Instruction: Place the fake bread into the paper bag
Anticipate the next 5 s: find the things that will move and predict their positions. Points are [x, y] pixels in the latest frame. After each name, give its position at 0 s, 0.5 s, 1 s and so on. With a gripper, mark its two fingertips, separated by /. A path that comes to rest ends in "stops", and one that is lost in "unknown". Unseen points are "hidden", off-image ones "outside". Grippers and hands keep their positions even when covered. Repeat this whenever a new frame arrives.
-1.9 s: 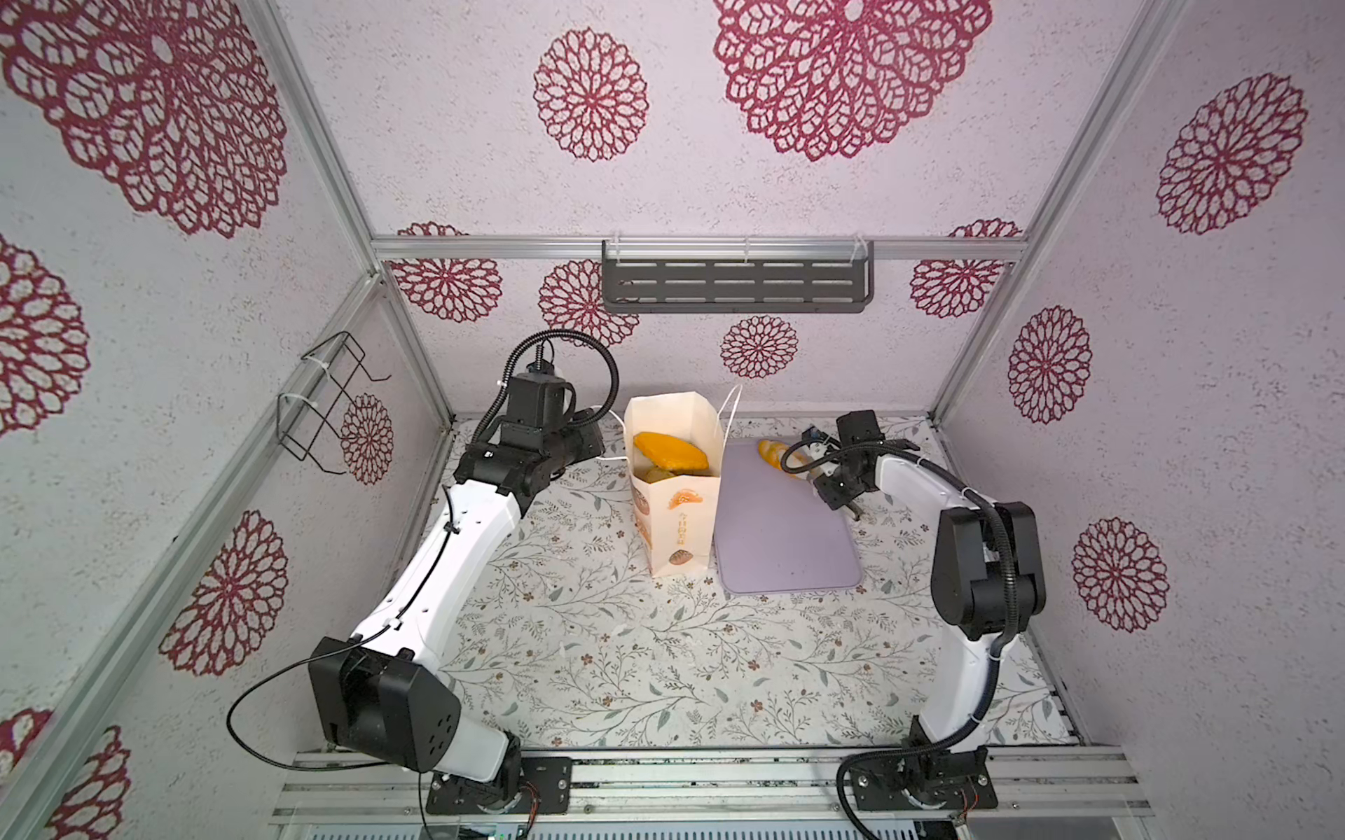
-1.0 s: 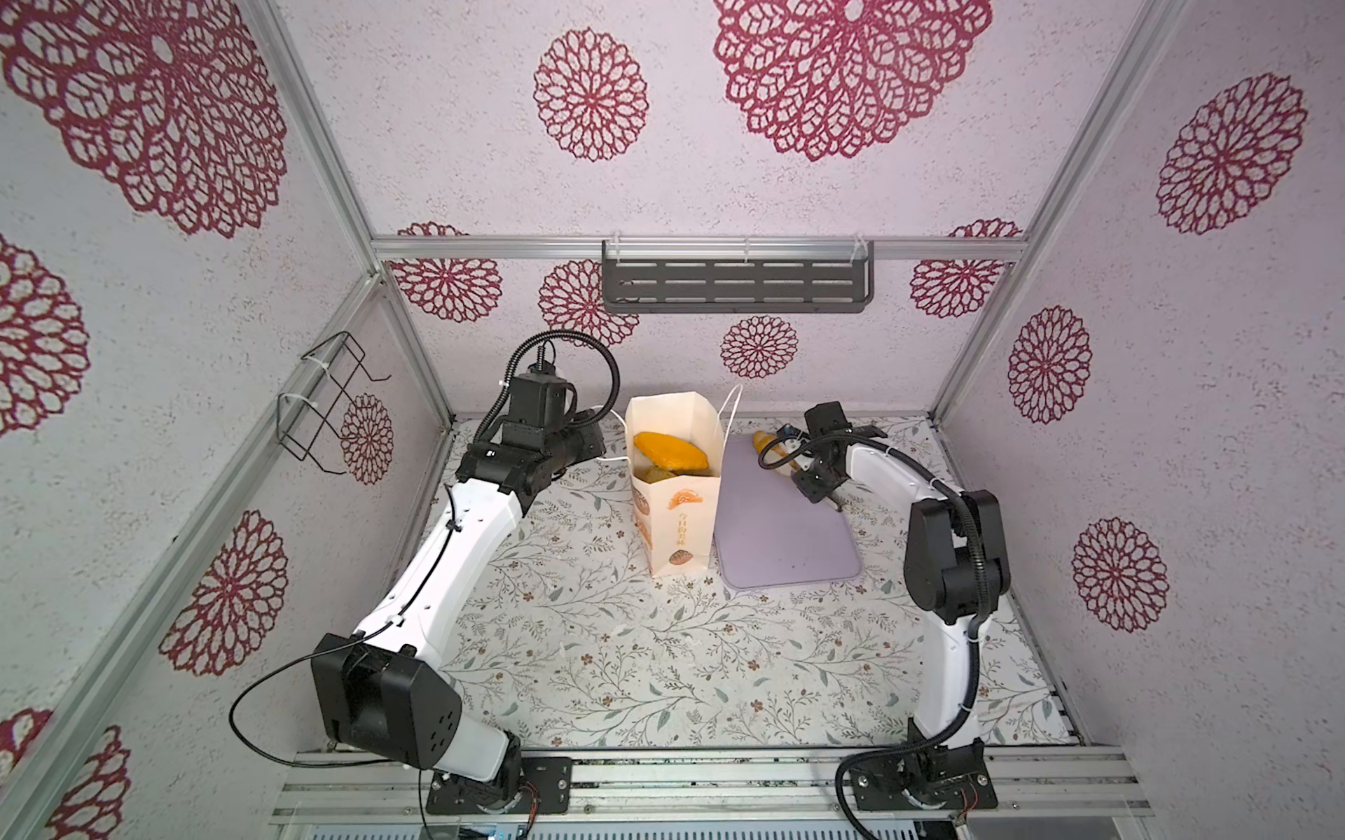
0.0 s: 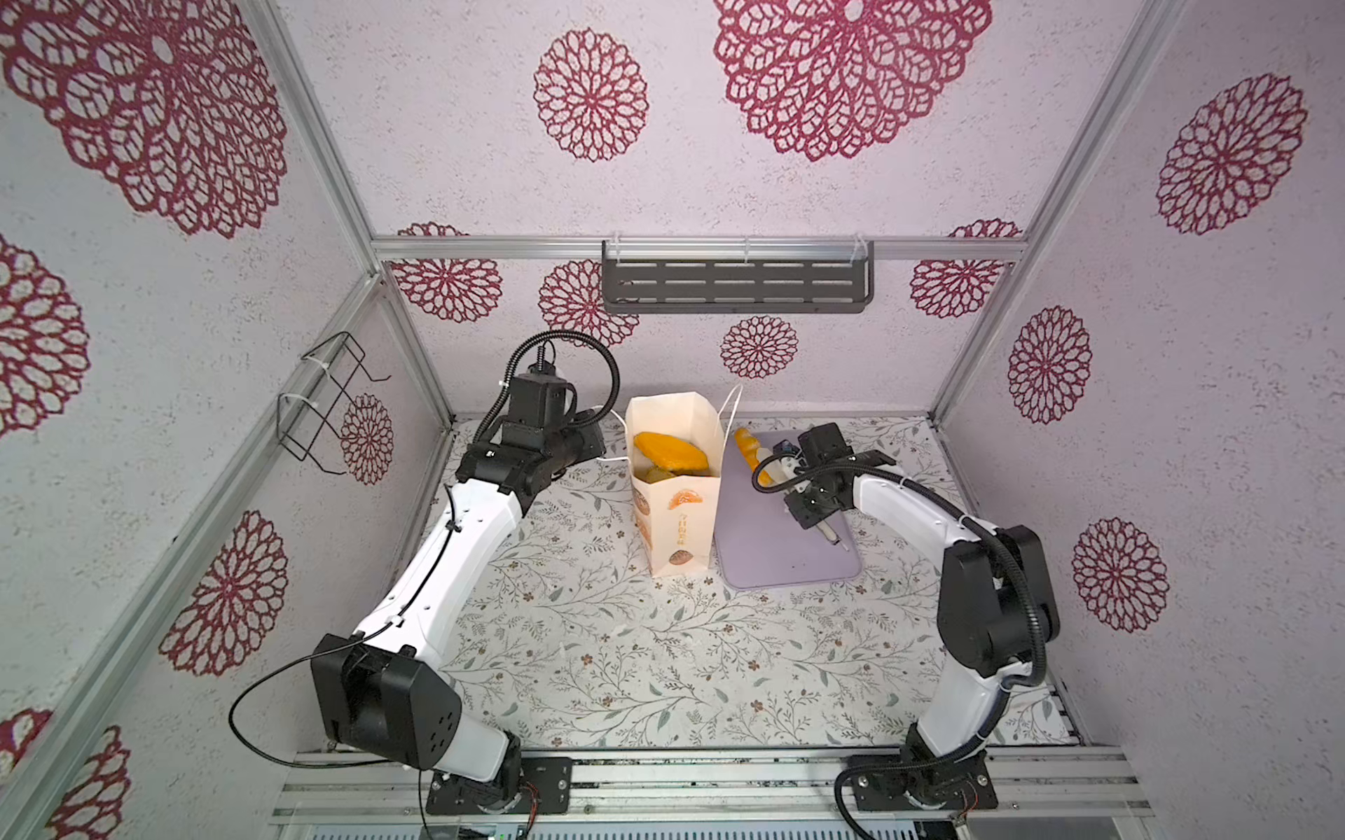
twisted orange fake bread: [754, 458] [765, 456] [767, 456] [765, 441] [770, 404] [731, 388] [690, 401] [682, 455] [679, 466] stops
white-tipped tongs: [801, 496] [806, 504] [807, 508] [809, 496] [813, 463] [783, 448] [751, 447] [742, 454] [740, 456] [770, 444] [814, 441]
robot's right gripper: [801, 510]/[808, 506] [805, 522]/[813, 519] [805, 529]/[814, 526] [802, 521]/[812, 518] [812, 493]/[822, 490] [788, 471]/[798, 465] [749, 479]/[759, 473] [744, 479]/[754, 472] [743, 476]/[752, 470] [768, 474]/[778, 468] [805, 474]/[816, 468]

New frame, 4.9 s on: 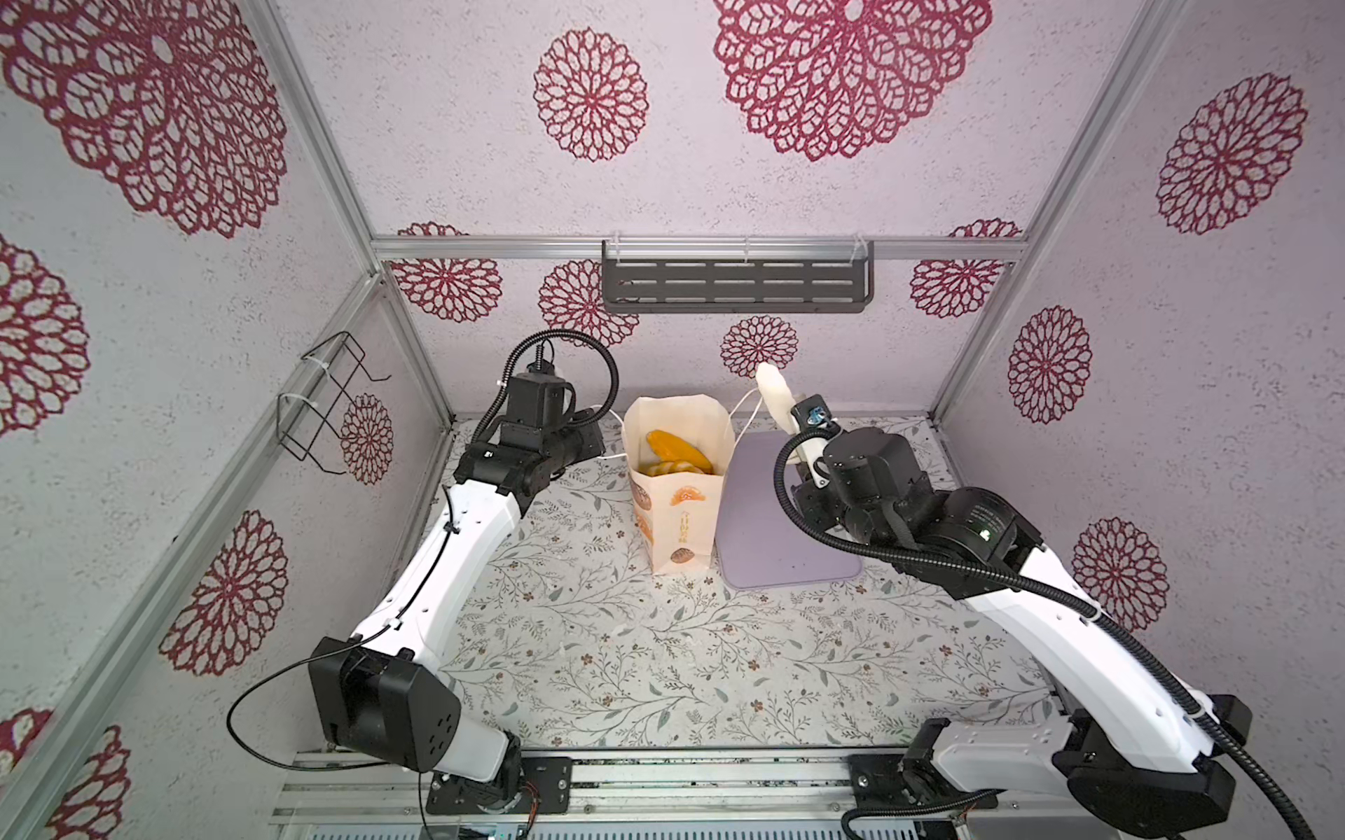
white-tipped tongs: [801, 437] [868, 460] [887, 500] [902, 522] [904, 529] stops
robot's left gripper: [591, 430]/[592, 430] [591, 430]/[592, 430] [590, 430]/[591, 430] [590, 430]/[591, 430] [590, 430]/[591, 430] [588, 430]/[589, 429] [588, 430]/[589, 429] [581, 431]/[592, 427] [543, 431]/[595, 411] [447, 486]/[503, 455] [426, 554]/[479, 521]
robot's right gripper: [801, 469]/[812, 463] [868, 493]/[879, 489] [898, 520]/[908, 517] [901, 529]/[910, 525] [900, 535]/[908, 531] [881, 538]/[904, 529] [872, 526]/[910, 519] [863, 504]/[919, 503] [868, 520]/[925, 524] [876, 529]/[934, 538] [884, 534]/[942, 547]

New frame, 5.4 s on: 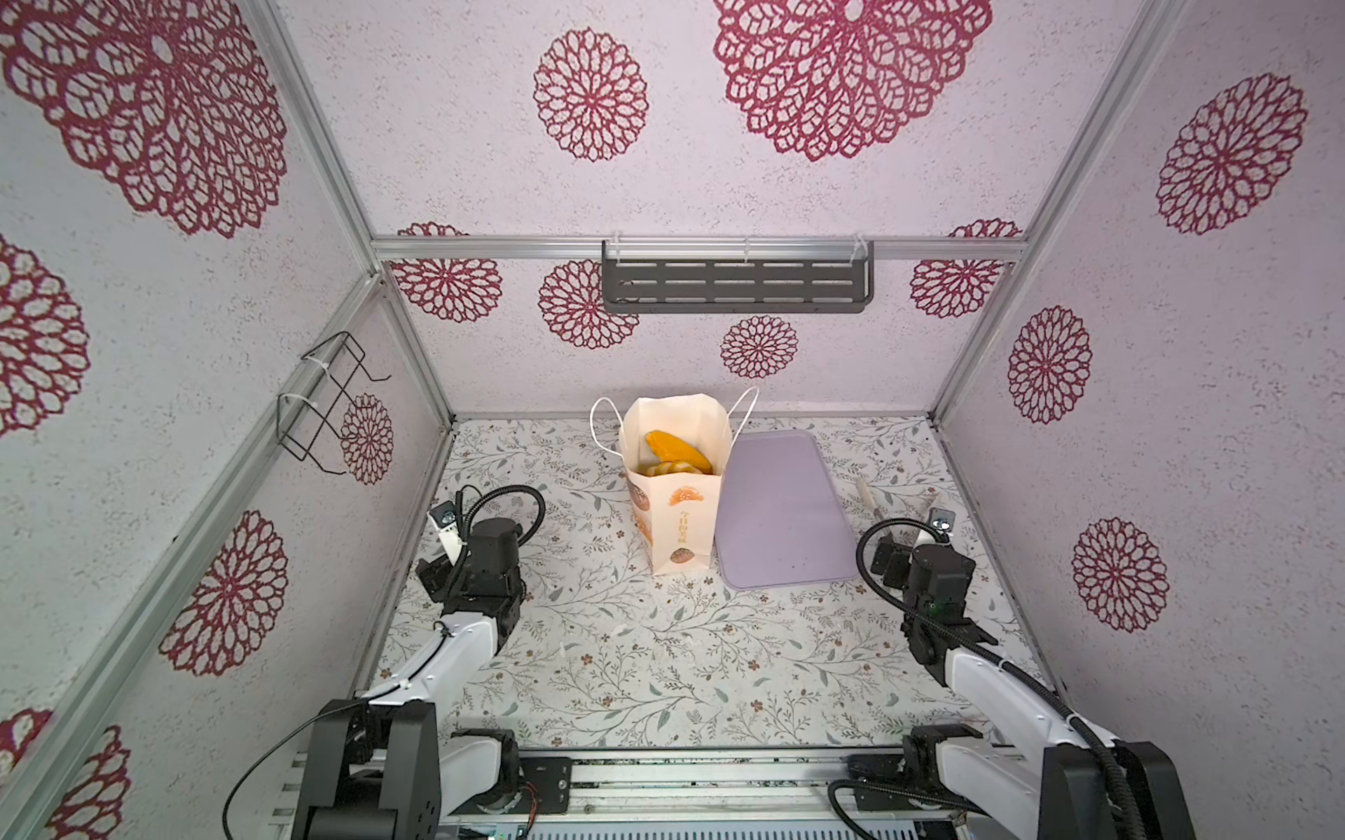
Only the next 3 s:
robot's left gripper: [422, 564]/[472, 533] [416, 558]/[464, 526] [420, 544]/[467, 514] [427, 538]/[475, 511] [452, 531]/[502, 512] stops
robot's right gripper: [889, 538]/[947, 553] [893, 552]/[949, 569] [890, 541]/[945, 558] [883, 536]/[938, 551] [872, 527]/[926, 536] stops

